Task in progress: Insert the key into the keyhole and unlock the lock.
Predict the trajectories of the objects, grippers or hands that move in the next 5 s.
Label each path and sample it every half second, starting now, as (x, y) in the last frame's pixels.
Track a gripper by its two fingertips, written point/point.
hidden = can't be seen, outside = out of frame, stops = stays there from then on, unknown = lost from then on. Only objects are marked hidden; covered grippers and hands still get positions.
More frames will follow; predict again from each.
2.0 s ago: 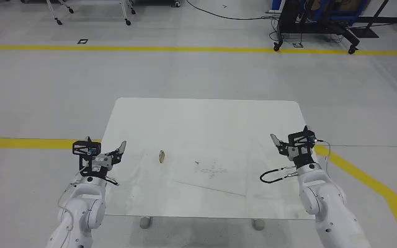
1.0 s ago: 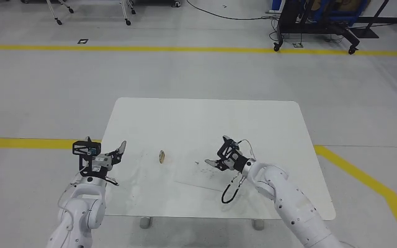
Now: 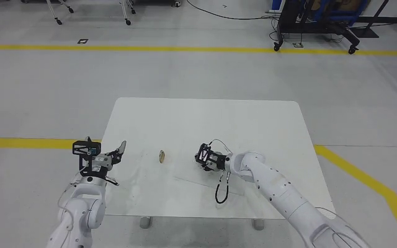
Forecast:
small silver key: (197, 161) (195, 160) (194, 159) (195, 158) (195, 158) (195, 158) (195, 157) (194, 156) (193, 153) (191, 148) (187, 146)
clear plastic sheet: (212, 166) (212, 167) (212, 168) (212, 168) (212, 169) (212, 170) (212, 172) (213, 174) stops
robot's left gripper: (88, 138)/(128, 142) (88, 138)/(128, 142) (116, 141)/(152, 157) (158, 144)/(182, 171) (168, 148)/(190, 174) (170, 150)/(191, 176) (172, 150)/(193, 176) (155, 136)/(183, 158) (129, 133)/(160, 149) (154, 142)/(170, 154) (170, 147)/(169, 151)
robot's right gripper: (195, 159)/(195, 158) (193, 159)/(194, 159) (193, 159)/(193, 159) (194, 158)/(194, 158) (194, 160)/(194, 159) (194, 158)/(194, 158) (195, 156)/(195, 155) (195, 153)/(195, 153) (198, 150)/(198, 150) (197, 146)/(197, 146) (187, 139)/(187, 139)

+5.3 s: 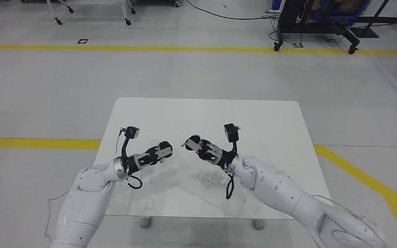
small silver key: (184, 145) (181, 148) (178, 148) (176, 147) (174, 148) (173, 149) (174, 148) (175, 151) (181, 163) (185, 169) (186, 170)
robot's left gripper: (171, 147)/(170, 150) (168, 144)/(166, 152) (170, 145)/(167, 155) (173, 148)/(172, 153) (174, 149)/(173, 151) (174, 151)/(174, 151) (172, 150)/(172, 150) (174, 152)/(174, 152) (179, 166)/(179, 166) (184, 172)/(184, 172) (184, 174)/(184, 174)
robot's right gripper: (187, 141)/(187, 140) (187, 141)/(187, 140) (180, 143)/(180, 143) (177, 142)/(177, 142) (174, 145)/(174, 145) (174, 147)/(174, 147) (179, 151)/(179, 142) (176, 156)/(184, 140) (189, 182)/(194, 160) (187, 176)/(188, 166) (186, 172)/(186, 171)

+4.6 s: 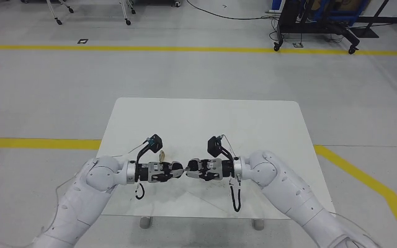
small silver key: (185, 170) (186, 170) (198, 158) (218, 139) stops
robot's left gripper: (184, 172)/(184, 172) (184, 174)/(184, 174) (166, 146)/(173, 162) (151, 141)/(177, 157) (158, 144)/(172, 150) (160, 146)/(171, 151) (164, 151)/(165, 151) (165, 152)/(165, 152) (155, 148)/(176, 159) (163, 154)/(168, 156) (167, 153)/(167, 153)
robot's right gripper: (186, 175)/(188, 167) (186, 172)/(186, 172) (196, 159)/(196, 158) (220, 141)/(220, 141) stops

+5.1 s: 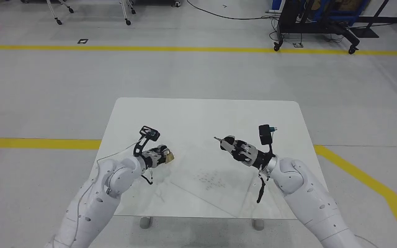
small silver key: (218, 139) (218, 139) (214, 124) (205, 115) (194, 116) (185, 123) (181, 128) (180, 123) (180, 121) (178, 124) (182, 124)
brass padlock: (168, 156) (168, 149) (176, 141) (178, 127) (175, 125) (177, 121) (176, 115) (175, 112) (174, 112) (172, 111) (169, 109)
robot's left gripper: (168, 151)/(168, 151) (168, 144)/(169, 144) (180, 135)/(181, 135) (176, 119)/(176, 119) (179, 120)/(180, 119) (183, 120)/(183, 120) (179, 109)/(179, 109) (178, 107)/(178, 106) (178, 107)/(178, 106) (172, 103)/(172, 103) (170, 102)/(170, 102)
robot's right gripper: (220, 141)/(220, 141) (220, 141)/(220, 141) (217, 126)/(217, 126) (201, 117)/(201, 117) (199, 117)/(199, 117) (186, 123)/(186, 123) (184, 130)/(184, 130) (185, 122)/(185, 122) (184, 120)/(184, 120) (179, 124)/(179, 124) (183, 122)/(183, 122)

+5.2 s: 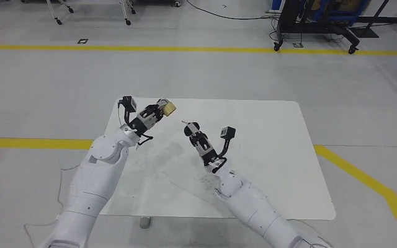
small silver key: (185, 123) (186, 126) (187, 130) (187, 131) (186, 129) (186, 127) stops
brass padlock: (167, 107) (175, 115) (179, 121) (177, 120) (177, 119) (178, 120) (175, 118) (174, 117) (175, 118) stops
robot's left gripper: (168, 100)/(168, 100) (177, 111)/(176, 111) (182, 115)/(182, 115) (179, 114)/(179, 113) (178, 114)/(178, 113) (180, 115)/(180, 115) (173, 110)/(173, 110) (175, 112)/(175, 112) (177, 114)/(177, 113) stops
robot's right gripper: (189, 122)/(189, 123) (188, 126)/(188, 126) (190, 129)/(190, 129) (197, 131)/(197, 131) (190, 129)/(190, 129) (188, 128)/(188, 128) (187, 129)/(187, 129) (185, 127)/(185, 127) stops

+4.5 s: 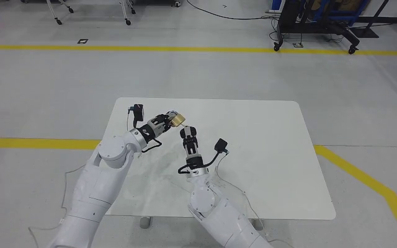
small silver key: (184, 126) (184, 127) (183, 128) (182, 128) (182, 128) (183, 128) (183, 129) (185, 134) (189, 148) (194, 162) (198, 173)
brass padlock: (176, 118) (177, 119) (178, 120) (178, 120) (178, 119) (179, 120) (180, 121) (181, 125) (186, 139) (191, 154) (194, 165)
robot's left gripper: (177, 114)/(177, 114) (178, 114)/(178, 113) (177, 113)/(177, 113) (180, 115)/(180, 115) (180, 113)/(180, 113) (182, 114)/(182, 114) (183, 115)/(183, 115) (181, 113)/(181, 113) (191, 130)/(191, 130) (196, 157)/(200, 157) (183, 146)/(208, 147)
robot's right gripper: (186, 126)/(186, 126) (185, 125)/(185, 125) (192, 121)/(189, 128) (209, 120)/(194, 131) (191, 126)/(180, 141) (185, 126)/(180, 133) (184, 128)/(184, 128) (186, 128)/(183, 131) (245, 118)/(226, 130) (252, 119)/(233, 130) (261, 117)/(239, 125)

